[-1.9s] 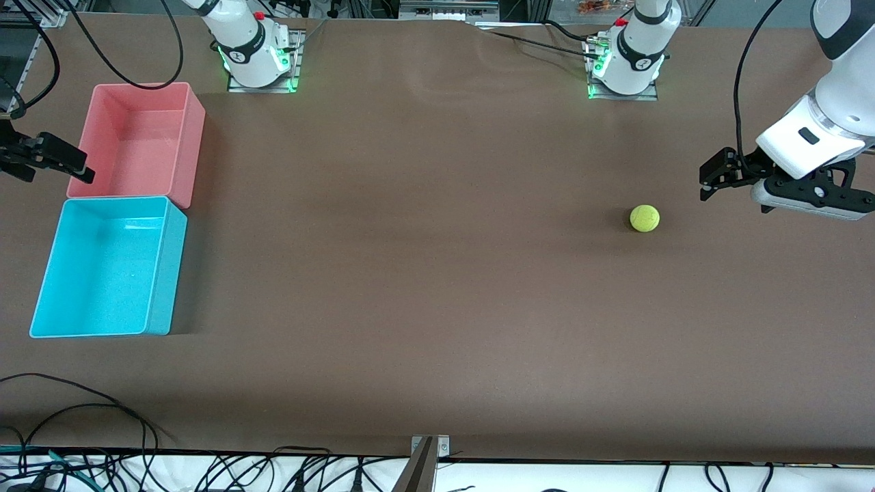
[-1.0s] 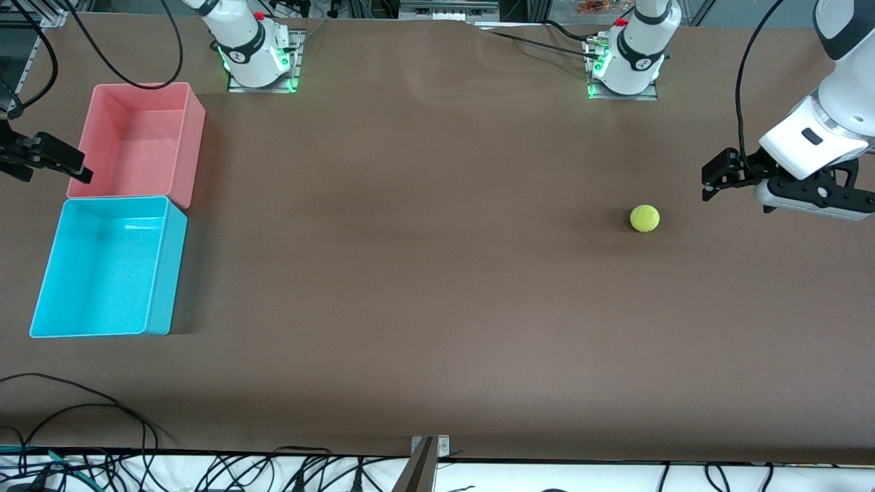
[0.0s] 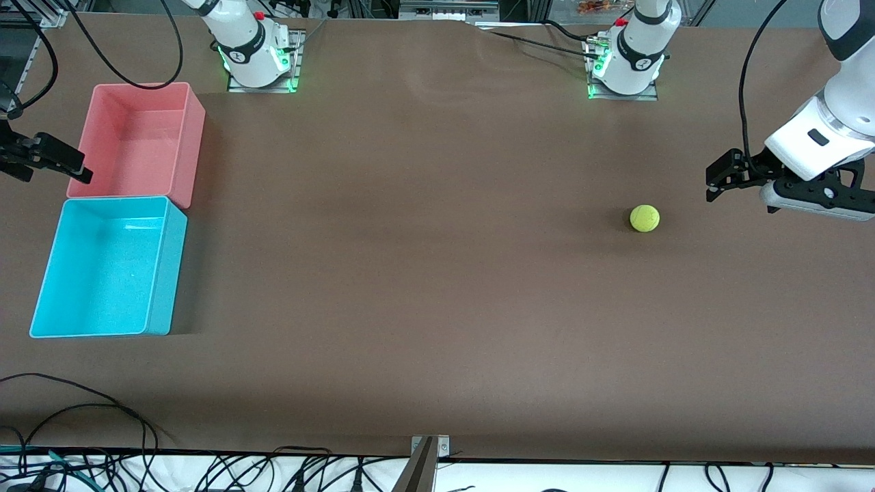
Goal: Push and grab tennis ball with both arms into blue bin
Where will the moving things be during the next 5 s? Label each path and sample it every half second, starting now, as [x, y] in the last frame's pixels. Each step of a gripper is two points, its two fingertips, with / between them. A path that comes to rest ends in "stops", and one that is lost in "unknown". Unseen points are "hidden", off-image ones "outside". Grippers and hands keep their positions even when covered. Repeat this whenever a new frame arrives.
robot's left gripper: [711, 196]/[767, 207] [711, 196]/[767, 207] [711, 196]/[767, 207] [715, 197]/[771, 207] [728, 199]/[784, 207] [731, 201]/[786, 208] [737, 205]/[786, 210] [779, 210]/[787, 210] [780, 208]/[780, 207] [763, 220]/[763, 220] [748, 246]/[748, 245]

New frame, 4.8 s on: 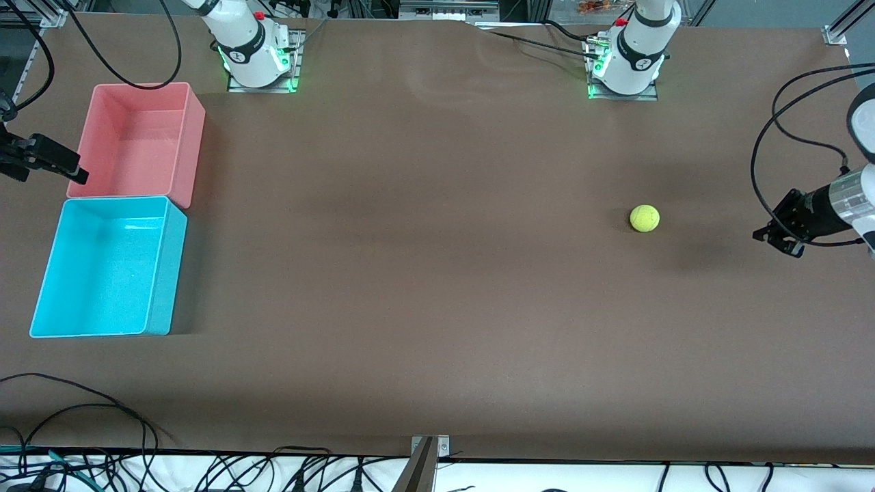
yellow tennis ball: [644, 217] [644, 217] [644, 217] [644, 217] [644, 217] [644, 217] [644, 217] [587, 217] [497, 216] [422, 211] [347, 206]
robot's left gripper: [756, 237]/[756, 237] [720, 248]/[720, 248] [697, 235]/[696, 235] [688, 232]/[688, 232] [677, 229]/[677, 228] [679, 224]/[679, 224] [677, 220]/[677, 219] [606, 217]/[606, 216] [559, 214]/[559, 213] [605, 221]/[605, 221] [675, 240]/[675, 238]

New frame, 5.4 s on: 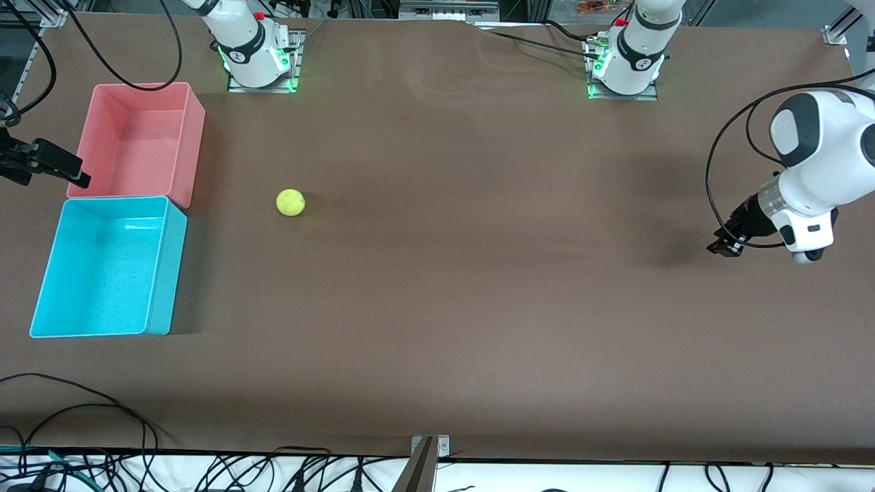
yellow tennis ball: [290, 202] [247, 192] [217, 180] [207, 172] [212, 173] stops
robot's left gripper: [710, 249]/[717, 236] [723, 246]/[756, 229] [724, 236]/[766, 228] [696, 205]/[749, 208] [725, 201]/[778, 214] [715, 199]/[768, 214] [709, 189]/[764, 206] [710, 180]/[767, 200] [717, 184]/[775, 204] [723, 185]/[783, 201] [726, 186]/[787, 196]
robot's right gripper: [33, 180]/[88, 183] [34, 180]/[89, 183] [40, 183]/[95, 187] [51, 198]/[103, 203] [70, 208]/[119, 213] [106, 208]/[150, 213] [161, 191]/[201, 192] [195, 175]/[232, 174] [195, 174]/[232, 172] [204, 177]/[240, 177] [207, 173]/[242, 172]

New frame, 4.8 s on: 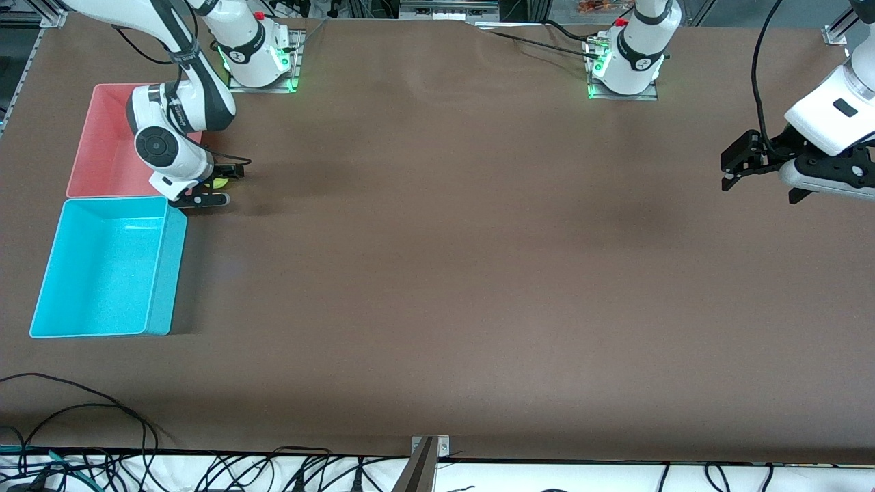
yellow tennis ball: [216, 176] [215, 177] [204, 191] [164, 205] [145, 223] [127, 240] [133, 237] [147, 245] [152, 253] stops
robot's right gripper: [206, 175]/[242, 174] [211, 173]/[239, 173] [199, 187]/[225, 188] [150, 202]/[181, 206] [115, 220]/[141, 226] [132, 237]/[155, 241] [134, 234]/[158, 234] [127, 237]/[159, 236] [70, 244]/[107, 244] [27, 241]/[69, 242] [60, 227]/[109, 232]

